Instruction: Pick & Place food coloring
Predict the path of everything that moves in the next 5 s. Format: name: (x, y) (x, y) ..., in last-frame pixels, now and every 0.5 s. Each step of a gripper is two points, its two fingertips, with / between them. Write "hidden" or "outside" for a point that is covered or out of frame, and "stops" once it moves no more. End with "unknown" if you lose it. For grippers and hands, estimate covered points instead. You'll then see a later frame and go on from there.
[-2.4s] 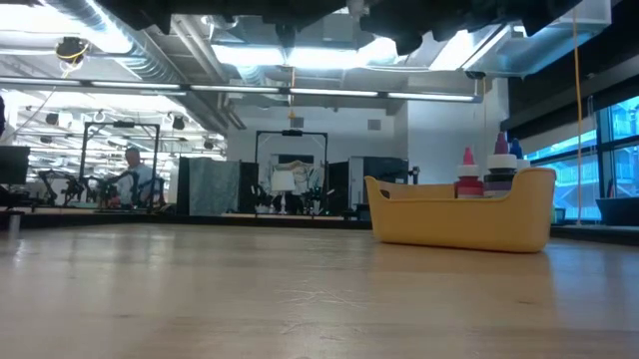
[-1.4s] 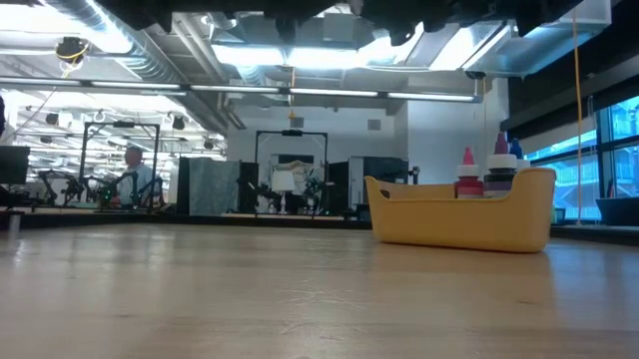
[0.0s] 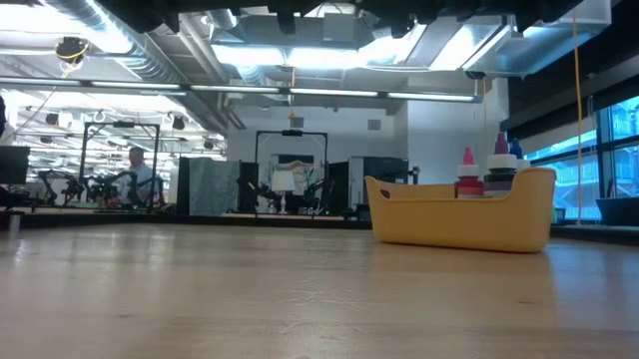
robot's left gripper: outside outside outside (347, 66)/(352, 55) (316, 119)/(316, 108) (276, 125)/(272, 107) (196, 121)/(188, 100) (221, 83)/(216, 52) (233, 70)/(216, 15) (170, 41)/outside outside
robot's right gripper: outside outside outside/(348, 3) (366, 77)/(365, 80) (407, 163)/(408, 164) (410, 202)/(411, 203) (405, 205)/(407, 205) (402, 203)/(405, 205) (382, 193)/(386, 195) stops

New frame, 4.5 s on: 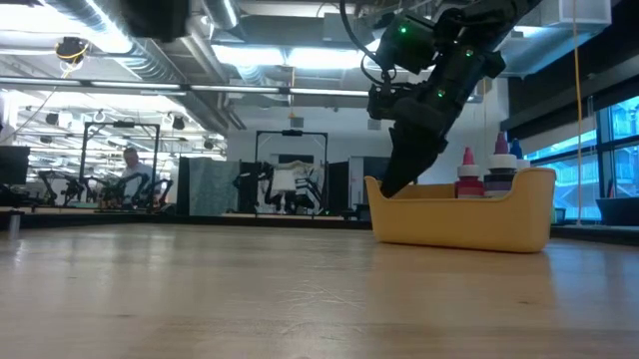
yellow food coloring bottle: hidden hidden hidden hidden hidden hidden (277, 82) (324, 110) (329, 154) (325, 178) (322, 186)
robot's left gripper: (170, 41)/outside outside outside outside outside outside (226, 67)/(219, 48) (308, 76)/(304, 66) (323, 129)/(318, 122) (307, 156)/(301, 151) (313, 155)/(308, 149)
robot's right gripper: (383, 193)/(386, 195) (382, 192)/(386, 195) (381, 192)/(386, 195) (381, 192)/(386, 195) (381, 192)/(386, 195) (382, 185)/(385, 188) (423, 87)/(421, 95) (447, 105)/(445, 111) stops

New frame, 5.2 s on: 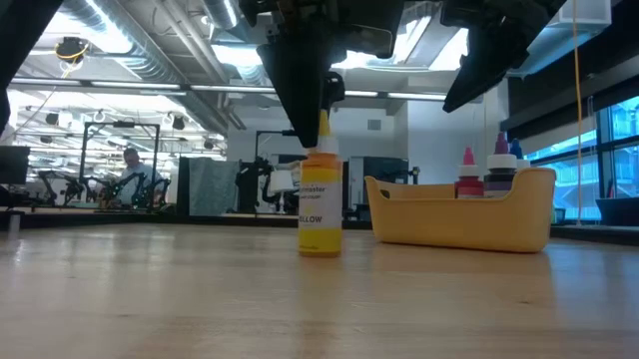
robot's left gripper: (314, 156)/(306, 147) (303, 95)/(292, 72) (283, 20)/outside (235, 46)/(212, 11) (231, 52)/(210, 17) (228, 63)/(206, 29) (223, 74)/(203, 39) (222, 76)/(202, 42) (221, 79)/(201, 46) stops
robot's right gripper: (447, 105)/(445, 111) (447, 105)/(445, 111) (417, 72)/(416, 82) outside/(364, 27) (355, 1)/(338, 29) (340, 88)/(318, 102) (336, 120)/(314, 127) (327, 131)/(305, 138) (328, 151)/(307, 156) (328, 164)/(310, 166) (329, 162)/(311, 165)

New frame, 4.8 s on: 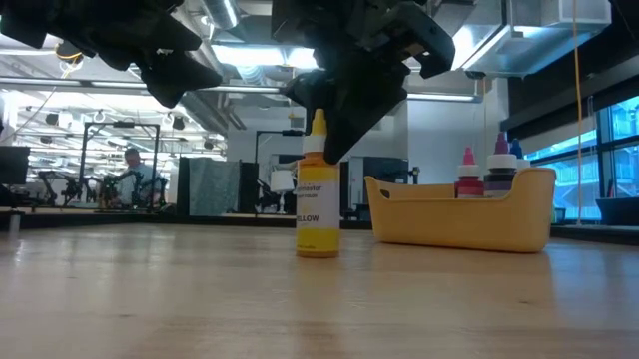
yellow food coloring bottle: (318, 189) (319, 189) (319, 189) (319, 189) (329, 185) (396, 114) (433, 110) (457, 173) (458, 182) (445, 173) (457, 187)
pink food coloring bottle: (468, 194) (468, 194) (468, 194) (468, 194) (468, 194) (468, 194) (468, 194) (472, 194) (473, 194) (473, 194) (484, 194)
robot's right gripper: (328, 162)/(311, 165) (331, 162)/(311, 166) (332, 148)/(311, 153) (324, 148)/(309, 151) (332, 143)/(318, 146) (398, 43)/(386, 54) (434, 77)/(427, 84) (454, 142)/(448, 144) (457, 159)/(451, 160) (440, 141)/(435, 141) (456, 160)/(451, 158)

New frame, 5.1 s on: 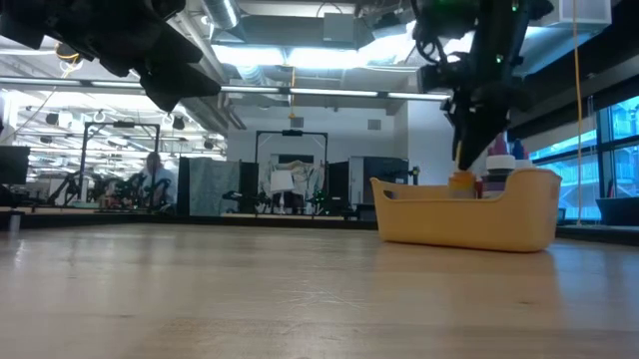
robot's left gripper: (220, 90)/(202, 60) (220, 90)/(202, 60) (220, 90)/(202, 60) (218, 90)/(200, 57) (215, 90)/(196, 57) (215, 90)/(196, 57) (215, 90)/(196, 57) (217, 93)/(199, 64) (211, 58)/(187, 24) (191, 47)/(165, 15) (174, 37)/(142, 5)
robot's right gripper: (461, 168)/(456, 166) (461, 179)/(455, 177) (464, 180)/(458, 177) (452, 163)/(446, 161) (463, 177)/(457, 174) (465, 177)/(459, 175) (461, 165)/(451, 162) (473, 69)/(461, 84) (505, 49)/(485, 74) (523, 75)/(504, 95) (532, 86)/(513, 101)

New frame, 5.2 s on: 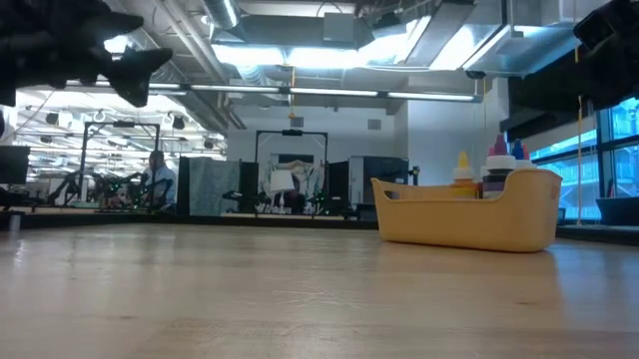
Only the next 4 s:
robot's left gripper: (171, 51)/(142, 22) (166, 64)/(141, 38) stops
robot's right gripper: (532, 86)/(513, 100) (531, 100)/(513, 109) (568, 37)/(527, 55) (565, 28)/(524, 49) (564, 61)/(523, 77) stops

